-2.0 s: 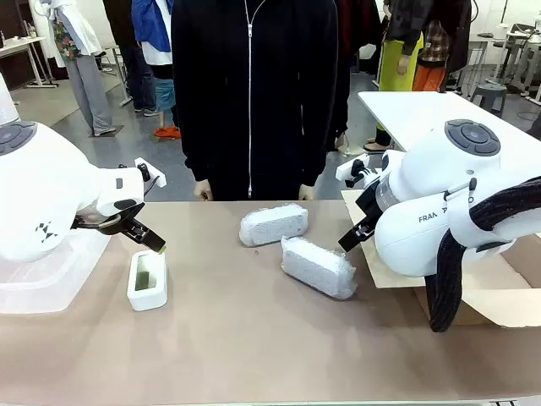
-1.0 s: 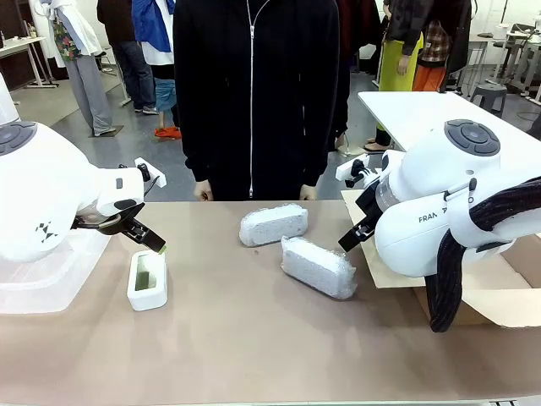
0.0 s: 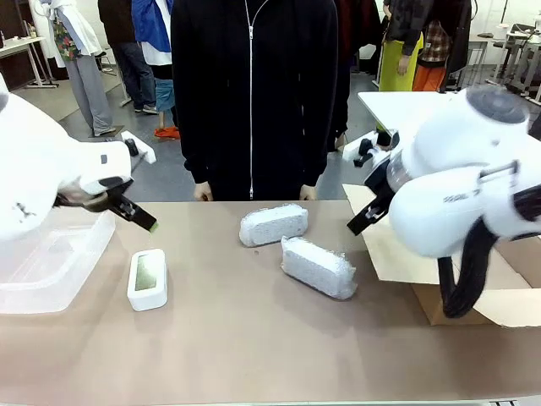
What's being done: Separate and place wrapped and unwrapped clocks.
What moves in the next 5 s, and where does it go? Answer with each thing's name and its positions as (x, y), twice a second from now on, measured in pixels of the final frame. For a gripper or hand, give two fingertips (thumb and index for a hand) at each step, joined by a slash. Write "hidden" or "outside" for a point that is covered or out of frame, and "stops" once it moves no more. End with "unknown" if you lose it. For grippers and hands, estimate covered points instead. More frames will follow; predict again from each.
hand on the left: (211, 200)/(206, 202) (211, 200)/(206, 202) (211, 200)/(206, 202) (207, 189)/(202, 190) (200, 170)/(194, 170) (192, 151)/(186, 149) (188, 155)/(172, 164) (187, 170)/(158, 194) (188, 171)/(159, 195) (192, 172)/(163, 196) (192, 171)/(163, 194)
robot's left gripper: (151, 231)/(122, 213) (138, 200)/(113, 181) (107, 190)/(90, 167) (101, 198)/(86, 175) (99, 195)/(84, 172) (99, 195)/(84, 172) (99, 195)/(84, 172) (99, 195)/(84, 172) (99, 195)/(84, 172) (100, 195)/(84, 173) (116, 197)/(70, 192)
robot's right gripper: (380, 212)/(351, 232) (379, 183)/(358, 211) (389, 170)/(375, 202) (390, 165)/(375, 197) stops

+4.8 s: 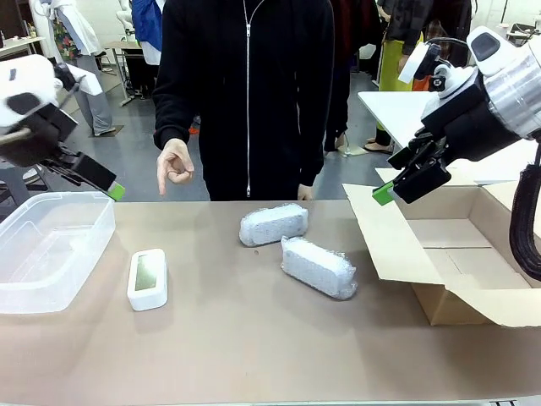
white digital clock: (148, 279) (148, 279) (148, 279) (148, 279) (148, 279) (148, 279) (148, 279) (148, 279) (148, 279) (147, 279) (129, 252)
hand on the left: (192, 171)/(162, 195) (193, 170)/(164, 193) (195, 170)/(167, 193) (197, 170)/(170, 193) (199, 171)/(172, 194) (200, 171)/(173, 195) (201, 172)/(175, 195) (201, 172)/(175, 196) (200, 173)/(174, 197) (200, 165)/(174, 186) (205, 180)/(192, 189)
robot's left gripper: (116, 194)/(81, 179) (108, 216)/(53, 219) (108, 212)/(53, 215) (138, 239)/(89, 242) (156, 254)/(113, 261) (160, 268)/(117, 276) (163, 273)/(121, 283) (166, 280)/(125, 288) (164, 278)/(131, 284) (152, 282)/(140, 285) (150, 260)/(112, 264)

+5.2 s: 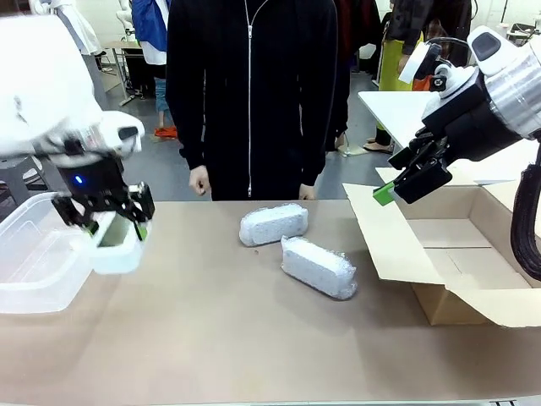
white digital clock: (121, 239) (107, 191) (106, 189) (105, 189) (105, 189) (86, 192) (33, 208) (15, 226) (22, 233) (41, 266) (46, 277)
hand on the left: (207, 189)/(201, 192) (211, 200)/(205, 201) stops
robot's left gripper: (140, 237)/(99, 240) (131, 185)/(86, 188) (130, 184)/(86, 187) (130, 183)/(85, 186) (130, 183)/(85, 186) (126, 184)/(81, 187) (16, 209)/outside (30, 236)/outside (44, 240)/(6, 239) (45, 235)/(3, 236) (42, 226)/outside

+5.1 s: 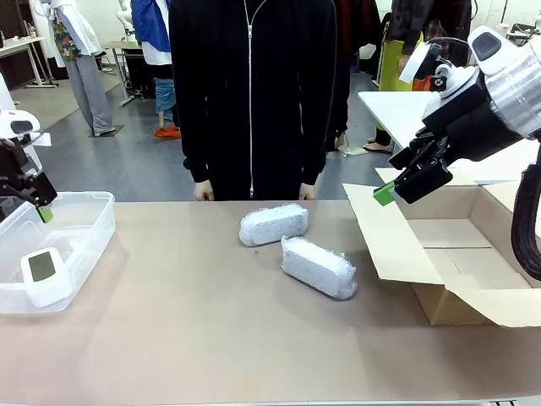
hand on the right: (300, 200)/(306, 202) (301, 200)/(307, 202) (301, 200)/(307, 202) (301, 200)/(307, 202) (301, 200)/(307, 202) (301, 200)/(307, 202) (301, 200)/(307, 202) (301, 200)/(307, 202) (301, 200)/(307, 202) (299, 174)/(308, 182) (296, 132)/(309, 148)
robot's left gripper: (41, 220)/outside (20, 183)/outside (10, 185)/outside (9, 183)/outside (9, 183)/outside (14, 182)/outside (100, 181)/(74, 175) (91, 193)/(87, 177) (95, 198)/(89, 172) (90, 211)/(85, 184) (92, 207)/(86, 179)

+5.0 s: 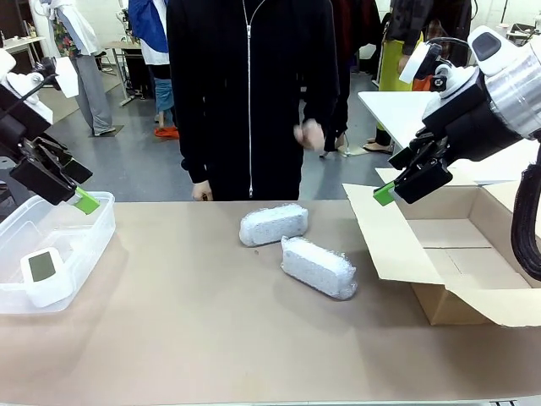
hand on the right: (296, 132)/(309, 148) (252, 145)/(275, 174) (251, 146)/(276, 176) (254, 145)/(277, 176) (257, 145)/(279, 175) (258, 144)/(280, 175) (258, 144)/(280, 174) (272, 162)/(289, 183) (301, 199)/(307, 201) (301, 199)/(307, 201) outside
robot's right gripper: (393, 167)/(378, 198) (393, 167)/(378, 198) (393, 167)/(378, 198) (393, 167)/(378, 198) (389, 163)/(375, 195) (295, 152)/(290, 181) (278, 172)/(282, 198) (275, 172)/(279, 197) (272, 192)/(277, 216) (274, 192)/(282, 214) (276, 199)/(283, 218)

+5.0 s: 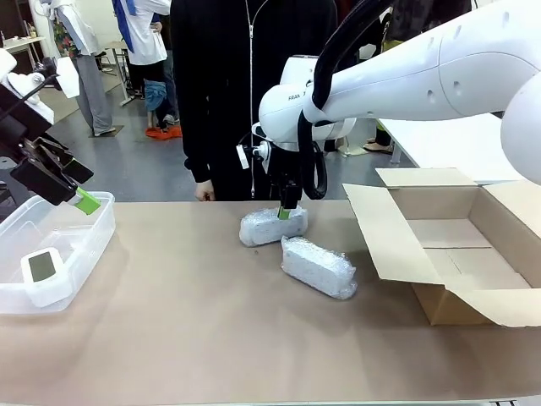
bubble-wrapped clock: (274, 225) (274, 225) (274, 225) (274, 225) (273, 219) (267, 191) (260, 163) (257, 156) stops
robot's right gripper: (276, 199)/(283, 218) (275, 207)/(284, 226) (273, 215)/(282, 233) (275, 219)/(280, 229) (277, 223)/(277, 224) (263, 180)/(270, 191) (259, 148)/(264, 160) stops

